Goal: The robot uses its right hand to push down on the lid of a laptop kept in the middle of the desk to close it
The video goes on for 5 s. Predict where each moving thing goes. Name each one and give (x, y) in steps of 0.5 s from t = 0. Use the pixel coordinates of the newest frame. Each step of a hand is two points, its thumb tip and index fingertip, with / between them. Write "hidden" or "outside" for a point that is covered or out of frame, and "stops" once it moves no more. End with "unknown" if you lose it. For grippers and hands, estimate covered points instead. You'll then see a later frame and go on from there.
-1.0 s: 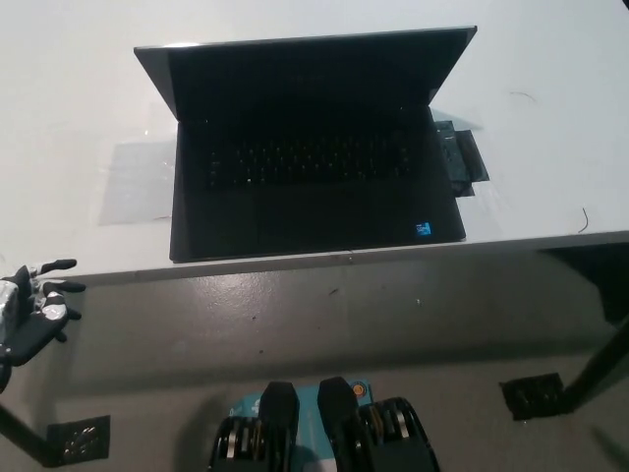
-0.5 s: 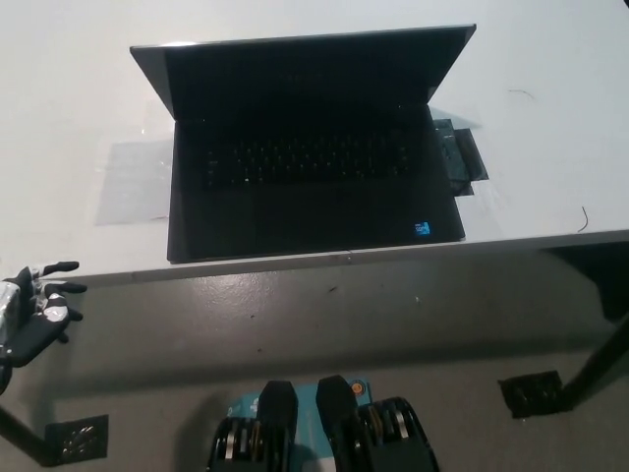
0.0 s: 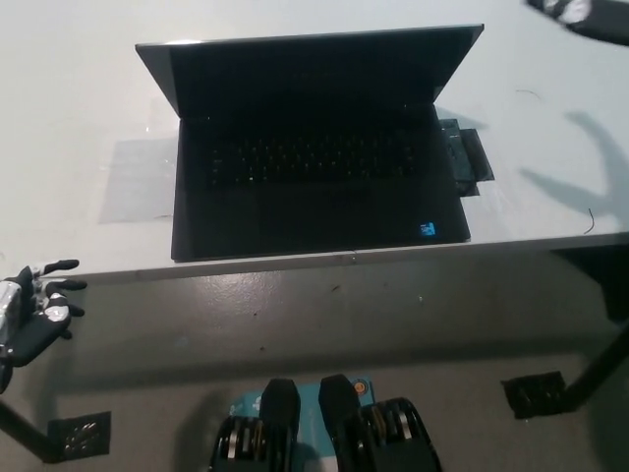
grey Dell laptop: (310, 143) (310, 143) (310, 143) (310, 144) (311, 154) (313, 180) stops
left robot hand: (53, 285)/(79, 263) (58, 273)/(85, 251) (67, 259)/(96, 237) (74, 244)/(104, 223) (74, 242)/(105, 221) (74, 238)/(103, 215) (73, 231)/(102, 208) (68, 217)/(99, 195) (65, 220)/(95, 196) (62, 231)/(94, 213) (56, 238)/(89, 220)
right robot hand: (526, 1)/(570, 0) (411, 0)/(452, 0) (349, 19)/(400, 0) (338, 49)/(392, 0) (348, 76)/(400, 8) (371, 155)/(424, 57) (407, 214)/(464, 149) (416, 231)/(476, 177) (485, 194)/(559, 129) (564, 251)/(618, 203) (570, 301)/(627, 261)

